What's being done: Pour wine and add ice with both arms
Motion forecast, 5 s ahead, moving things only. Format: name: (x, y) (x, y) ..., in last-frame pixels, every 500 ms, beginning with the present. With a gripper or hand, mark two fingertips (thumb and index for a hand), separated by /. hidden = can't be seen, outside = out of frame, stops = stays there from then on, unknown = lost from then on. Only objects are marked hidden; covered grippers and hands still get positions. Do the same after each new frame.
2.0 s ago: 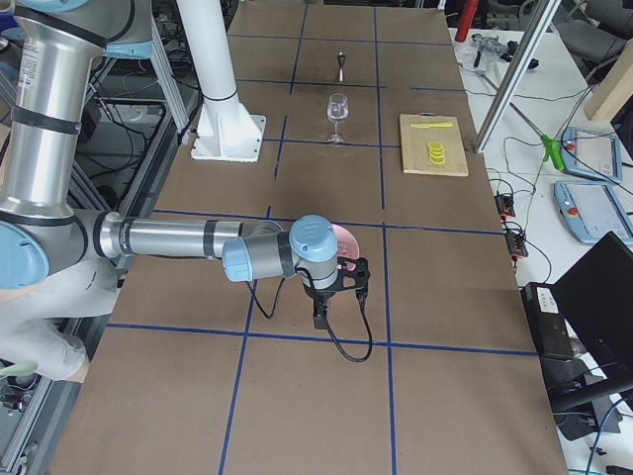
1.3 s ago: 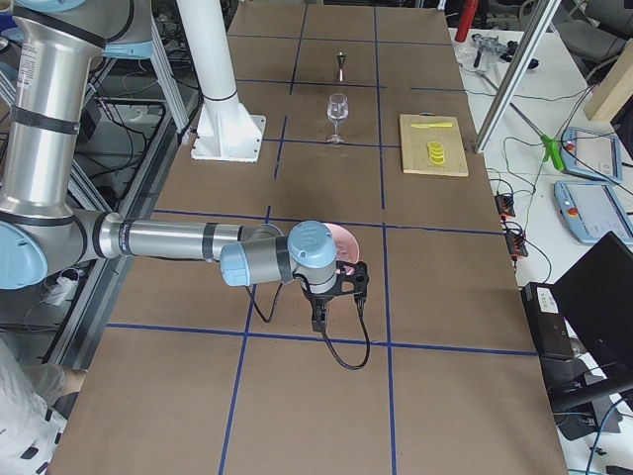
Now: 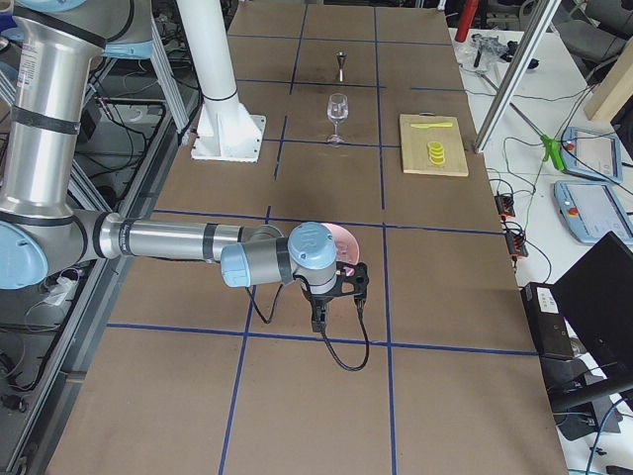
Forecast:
robot's left gripper: outside/(354, 3) (355, 15)/(344, 21) (343, 32)/(330, 37) (337, 44)/(326, 50) (330, 58)/(321, 64) (331, 62)/(324, 70) (335, 64)/(331, 74) (336, 69)/(332, 79) (340, 67)/(336, 77) (343, 65)/(340, 75) (344, 67)/(341, 75)

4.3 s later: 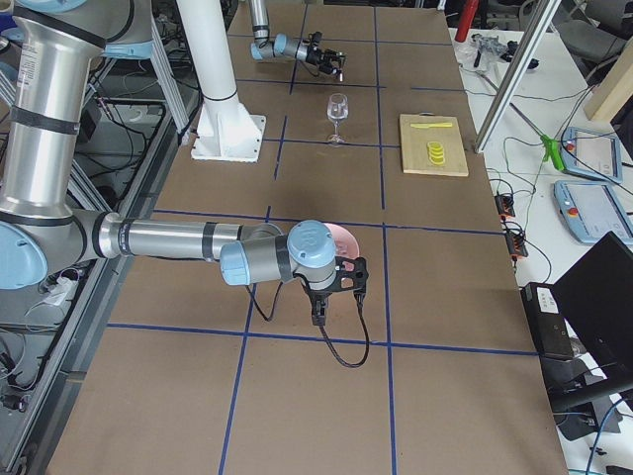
robot's left gripper: (342, 65)/(339, 75) (343, 66)/(341, 75) (344, 69)/(343, 74) (344, 70)/(343, 73) (345, 69)/(344, 71) (346, 65)/(345, 67) (347, 61)/(346, 63) (347, 65)/(345, 68) (346, 76)/(344, 80) (345, 80)/(343, 85) (343, 81)/(341, 86)

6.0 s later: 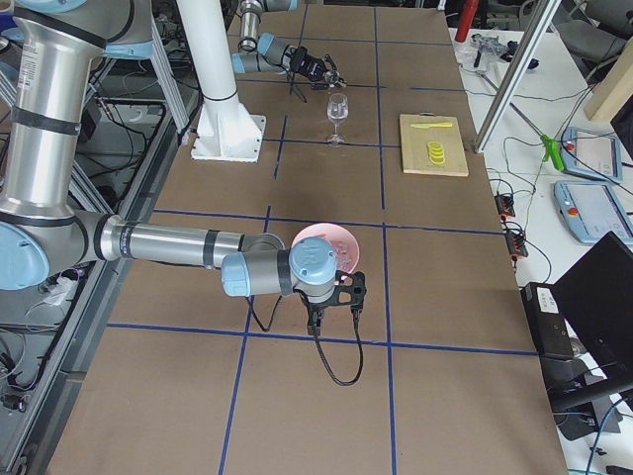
steel jigger: (334, 78) (336, 80) (339, 83) (343, 81) (347, 78) (348, 76) (348, 73) (348, 67) (347, 61) (346, 54) (341, 47)
robot's left gripper: (342, 85)/(340, 90) (346, 87)/(343, 92) (349, 87)/(346, 92) (352, 83)/(350, 88) (354, 79)/(352, 84) (355, 76)/(354, 81) (354, 75)/(353, 79) (355, 69)/(353, 74) (354, 65)/(353, 70) (353, 58)/(351, 62) (349, 51)/(347, 56)

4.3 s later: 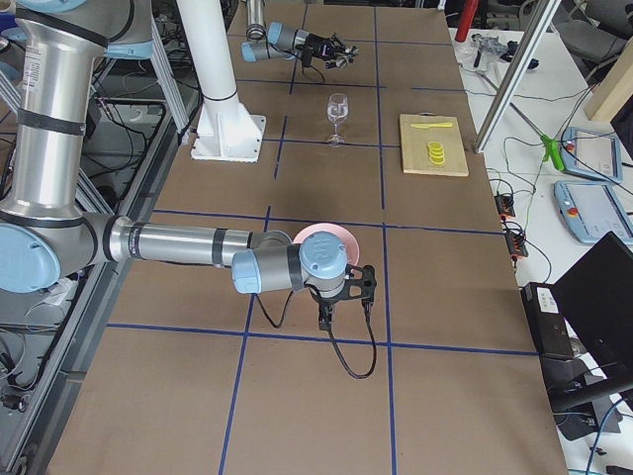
steel jigger: (347, 56) (342, 49) (339, 44) (337, 42) (336, 40) (336, 41) (338, 46) (338, 50) (338, 53) stops
robot's left gripper: (354, 59)/(352, 64) (350, 53)/(348, 58) (347, 45)/(345, 50) (344, 38)/(342, 43) (341, 42)/(338, 46) (339, 45)/(337, 48) (340, 53)/(338, 55) (343, 58)/(341, 60) (343, 59)/(341, 62) (342, 62)/(340, 64) (340, 64)/(338, 66)

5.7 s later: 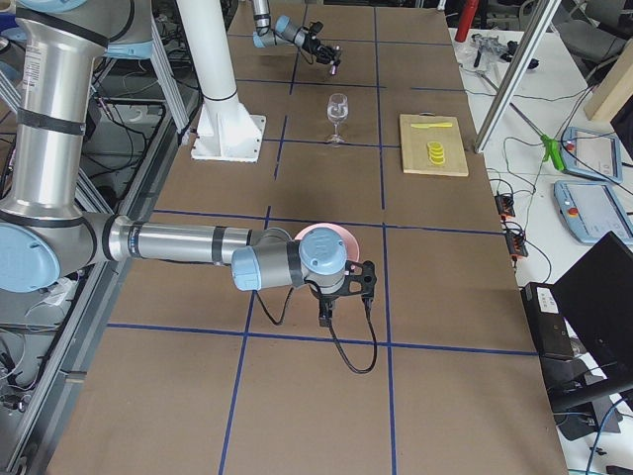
robot's left gripper: (338, 66)/(336, 68) (338, 67)/(336, 69) (338, 66)/(335, 70) (334, 69)/(329, 74) (332, 64)/(325, 71) (330, 59)/(323, 66) (333, 46)/(325, 54) (339, 30)/(329, 40) (339, 21)/(326, 30) (341, 17)/(330, 26) (344, 16)/(332, 26)
robot's right gripper: (329, 283)/(327, 316) (329, 282)/(327, 316) (329, 282)/(327, 316) (329, 282)/(327, 316) (329, 283)/(327, 317) (329, 282)/(328, 316) (330, 265)/(329, 297) (331, 242)/(330, 271) (334, 233)/(332, 258) (328, 237)/(326, 260) (324, 243)/(322, 264)

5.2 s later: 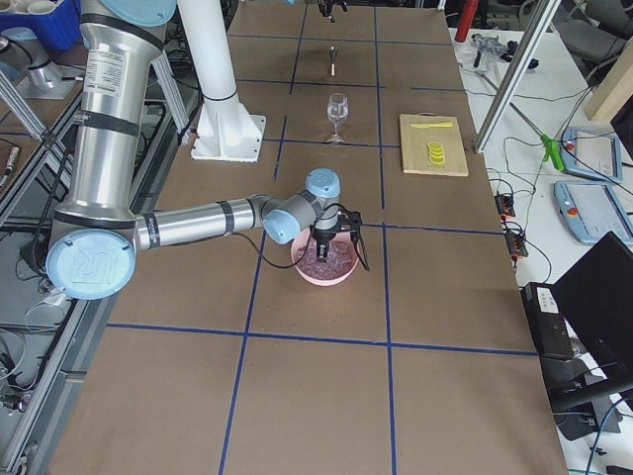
clear ice cube: (321, 261) (330, 214) (338, 166) (339, 130) (333, 106) (332, 98) (334, 107) (336, 113) hidden hidden (337, 115)
human hand on the left: outside outside outside outside (22, 254)/(31, 259) (40, 237)/(49, 242) (76, 204)/(83, 208) (111, 169)/(117, 173) (131, 139)/(137, 145) (133, 122)/(139, 130) (135, 114)/(139, 122)
human hand on the right: outside outside outside outside (8, 259)/(20, 254) (27, 241)/(39, 237) (64, 207)/(76, 204) (102, 170)/(114, 170) (125, 145)/(136, 149) outside outside
robot's right gripper: (323, 248)/(322, 263) (324, 245)/(324, 251) (343, 181)/(342, 187) (339, 119)/(337, 124) (329, 98)/(326, 103) (336, 92)/(334, 97) (341, 88)/(336, 100) (346, 93)/(336, 113) (361, 140)/(355, 164) (375, 206)/(376, 233) (382, 261)/(388, 293)

